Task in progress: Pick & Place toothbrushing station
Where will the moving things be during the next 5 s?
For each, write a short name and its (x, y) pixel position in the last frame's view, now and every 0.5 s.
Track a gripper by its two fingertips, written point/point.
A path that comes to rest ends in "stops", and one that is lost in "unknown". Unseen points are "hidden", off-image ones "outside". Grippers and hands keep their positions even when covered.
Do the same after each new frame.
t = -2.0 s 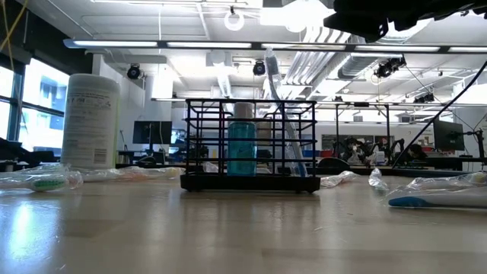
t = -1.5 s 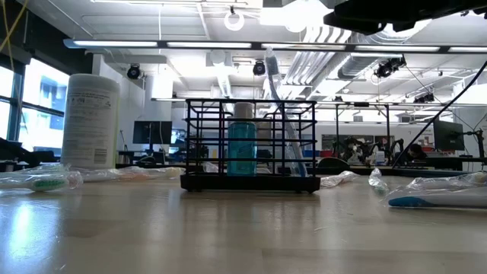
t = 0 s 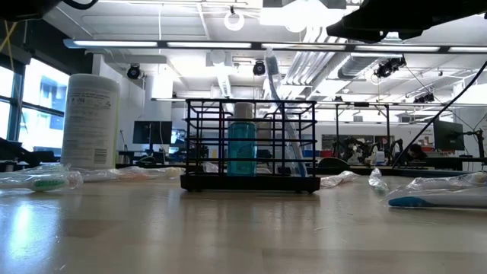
blue mouthwash bottle: hidden hidden hidden hidden hidden (108, 61) (197, 35) (245, 47) (263, 62) (266, 71) (262, 74)
robot's left gripper: outside outside outside outside outside (47, 104)/(46, 103) (212, 25)/(218, 18) (250, 51)/(257, 43) (261, 62)/(268, 53) (259, 74)/(267, 67) (256, 73)/(264, 66)
robot's right gripper: (341, 23)/(327, 32) (341, 23)/(327, 32) (341, 23)/(328, 32) (341, 23)/(328, 32) (342, 26)/(328, 34) (343, 31)/(330, 42) (344, 31)/(330, 42) stops

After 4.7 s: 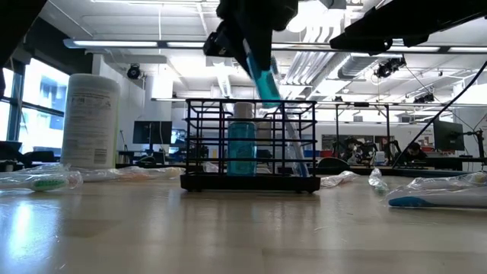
blue mouthwash bottle: (263, 75) (262, 73) (261, 80) (260, 86) (259, 93) (261, 95) (262, 96) (258, 106) (257, 121) (259, 131) (261, 139)
robot's left gripper: (257, 79)/(264, 73) (255, 76)/(262, 70) (254, 81)/(262, 75) (248, 85)/(256, 79) (252, 96)/(260, 90) (254, 100)/(261, 95) (255, 100)/(260, 95) (253, 100)/(260, 95) (249, 125)/(260, 119) (257, 118)/(269, 110) (257, 118)/(270, 109)

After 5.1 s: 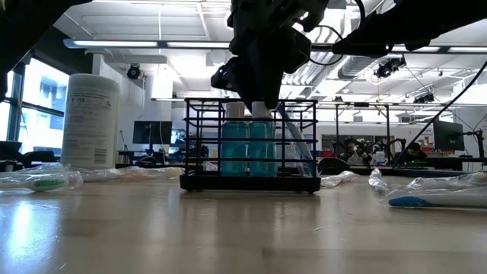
robot's left gripper: (257, 118)/(270, 109) (262, 111)/(275, 101) (258, 82)/(270, 71) (227, 45)/(237, 32) (223, 36)/(226, 28) (141, 85)/(138, 85) (115, 147)/(118, 150) (120, 158)/(124, 160) (126, 159)/(131, 160) (116, 171)/(122, 173) (110, 181)/(115, 182)

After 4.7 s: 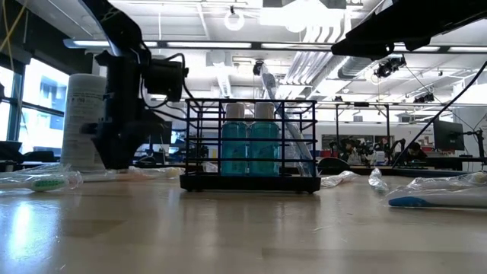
wrapped purple toothbrush: (92, 176) (91, 176) (126, 132) (164, 88) (202, 45) (217, 34) (217, 45) (209, 59) (213, 67) (218, 79) (219, 91)
robot's left gripper: (110, 177)/(119, 179) (114, 182)/(114, 182) (161, 126)/(162, 126) (198, 18)/(198, 18) outside (234, 7)/(234, 7) (226, 20)/(226, 20) (217, 28)/(217, 28) (220, 28)/(220, 28) (228, 49)/(229, 48) (231, 55)/(231, 54)
robot's right gripper: (345, 39)/(332, 51) (345, 39)/(332, 51) (345, 40)/(332, 52) (347, 46)/(334, 56) (344, 43)/(332, 54) (342, 54)/(330, 63) (342, 55)/(331, 64) (341, 52)/(330, 61) stops

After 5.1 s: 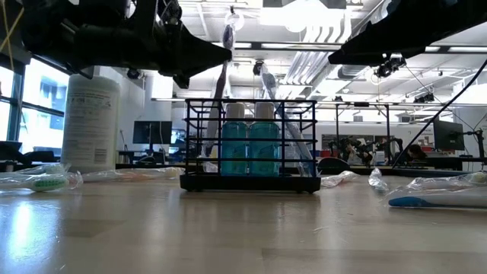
wrapped purple toothbrush: (218, 93) (216, 98) (217, 102) (217, 105) (216, 109) stops
robot's left gripper: (231, 54)/(230, 53) (230, 64)/(230, 63) (230, 67)/(230, 67) (230, 70)/(230, 64) (230, 70)/(230, 64) (233, 53)/(234, 48) (233, 55)/(232, 49) (234, 53)/(232, 47) (233, 59)/(232, 53) stops
robot's right gripper: (341, 51)/(329, 60) (341, 51)/(329, 60) (334, 62)/(325, 70) stops

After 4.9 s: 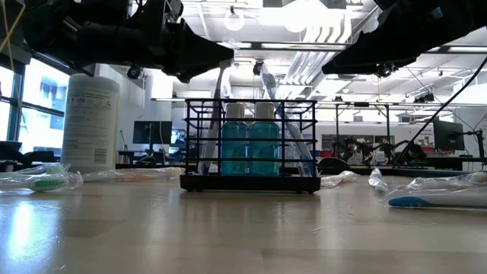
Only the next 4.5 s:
wrapped orange toothbrush: (133, 174) (133, 174) (133, 174) (133, 174) (133, 174) (133, 174) (132, 174) (130, 173) (132, 145) (139, 74)
robot's left gripper: (233, 57)/(233, 52) (233, 57)/(233, 52) (233, 49)/(234, 35) (212, 20)/(211, 6) (149, 103)/(160, 97) (138, 161)/(153, 164) (141, 183)/(156, 186) (138, 190)/(138, 190) (152, 140)/(152, 140) (163, 52)/(163, 52)

